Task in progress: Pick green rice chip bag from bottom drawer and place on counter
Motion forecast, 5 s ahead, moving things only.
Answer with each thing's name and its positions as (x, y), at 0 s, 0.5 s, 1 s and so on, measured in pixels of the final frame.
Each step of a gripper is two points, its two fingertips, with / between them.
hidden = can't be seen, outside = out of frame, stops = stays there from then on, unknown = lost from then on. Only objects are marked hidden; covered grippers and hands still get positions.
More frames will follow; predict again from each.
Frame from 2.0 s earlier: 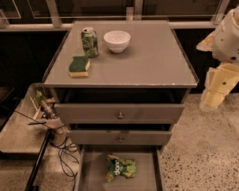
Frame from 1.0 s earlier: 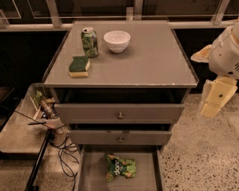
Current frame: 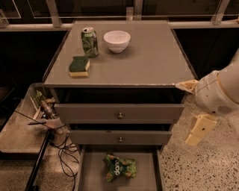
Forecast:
robot gripper: (176, 85)/(187, 146) (168, 96)/(177, 155) (164, 104)/(171, 159) (155, 115)/(158, 165) (149, 126)/(149, 170) (146, 129)/(147, 172) (145, 130)/(146, 172) (143, 140)/(141, 180) (142, 146)/(139, 185) (143, 150)/(138, 188) (142, 147)/(136, 182)

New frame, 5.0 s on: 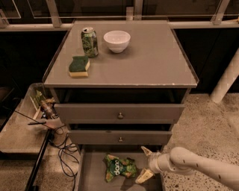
robot gripper: (142, 147)/(136, 182) (139, 147)/(134, 183) (131, 150)/(127, 185) (128, 152)/(124, 187) (126, 155)/(120, 188) (125, 154)/(118, 185) (124, 154)/(115, 182) (122, 156)/(116, 178) (121, 158)/(116, 173) (121, 159)/(117, 172) (122, 161)/(119, 170)

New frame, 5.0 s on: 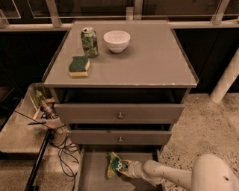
green rice chip bag: (122, 166) (125, 168) (127, 169) (129, 169) (132, 166) (140, 157) (148, 151) (148, 151) (148, 145) (148, 135) (149, 125)
robot gripper: (122, 161)/(119, 170) (124, 162)/(121, 172) (127, 163)/(124, 174) (128, 162)/(125, 174) (131, 158)/(128, 171) (140, 150)/(138, 163) (146, 142)/(145, 157) (146, 142)/(145, 158) (146, 135)/(146, 152) (146, 125)/(147, 143) (146, 115)/(148, 134)

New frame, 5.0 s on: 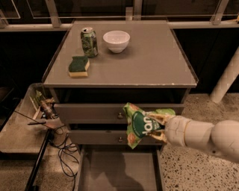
green rice chip bag: (149, 125) (146, 110) (141, 99) (145, 81) (148, 56) (147, 43) (150, 36) (155, 39) (157, 44) (154, 51) (152, 54)
robot gripper: (146, 115)/(148, 134) (143, 98)/(144, 118) (139, 88)/(139, 107) (143, 69)/(142, 89) (147, 46)/(146, 66) (147, 32)/(145, 52) (150, 25)/(147, 44) (156, 29)/(152, 47) (158, 35)/(154, 51) (155, 41)/(151, 57) (153, 44)/(149, 61)

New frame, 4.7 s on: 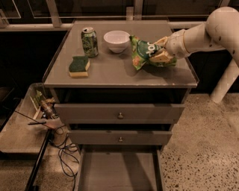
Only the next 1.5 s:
green rice chip bag: (153, 53) (152, 55) (151, 57) (150, 58)
robot gripper: (153, 43)/(150, 59) (152, 44)/(149, 62) (151, 45)/(149, 64) (150, 45)/(148, 66)

